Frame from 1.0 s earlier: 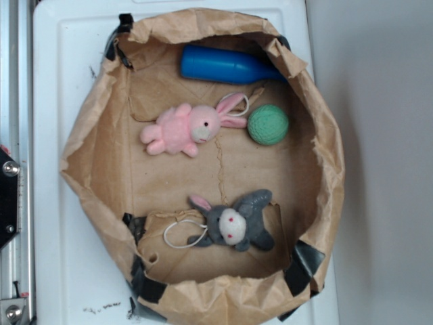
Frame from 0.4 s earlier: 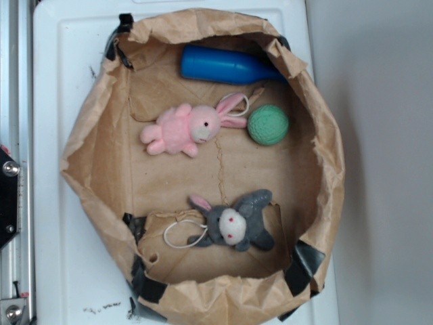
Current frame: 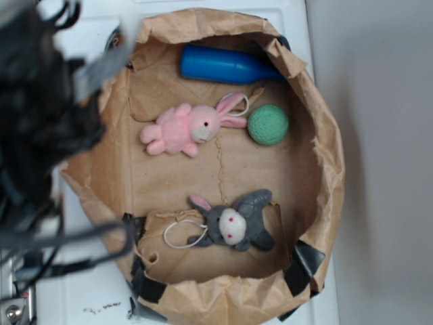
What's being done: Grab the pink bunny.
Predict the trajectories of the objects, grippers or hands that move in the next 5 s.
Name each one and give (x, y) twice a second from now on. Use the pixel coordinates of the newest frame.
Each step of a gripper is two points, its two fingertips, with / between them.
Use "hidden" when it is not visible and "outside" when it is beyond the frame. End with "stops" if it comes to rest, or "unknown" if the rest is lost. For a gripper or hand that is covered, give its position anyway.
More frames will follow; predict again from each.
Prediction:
pink plush bunny: (189, 127) (189, 127) (189, 127) (189, 127) (189, 127) (189, 127) (193, 129) (202, 133) (203, 136) (202, 139) (201, 140)
green ball: (268, 125) (268, 125) (268, 125) (268, 125) (268, 125) (268, 125) (267, 124) (266, 124) (267, 133) (267, 144) (268, 151)
blue plastic bottle: (231, 66) (231, 66) (231, 66) (231, 66) (231, 66) (231, 66) (237, 71) (254, 83) (260, 93) (264, 103) (268, 110)
black robot gripper: outside (134, 159)/(141, 58) (135, 159)/(143, 58) (174, 153)/(177, 72) (177, 154)/(181, 85) (169, 136)/(171, 77) (189, 138)/(190, 81) (207, 148)/(205, 94) (210, 156)/(209, 99) (209, 162)/(209, 103) (208, 165)/(209, 108)

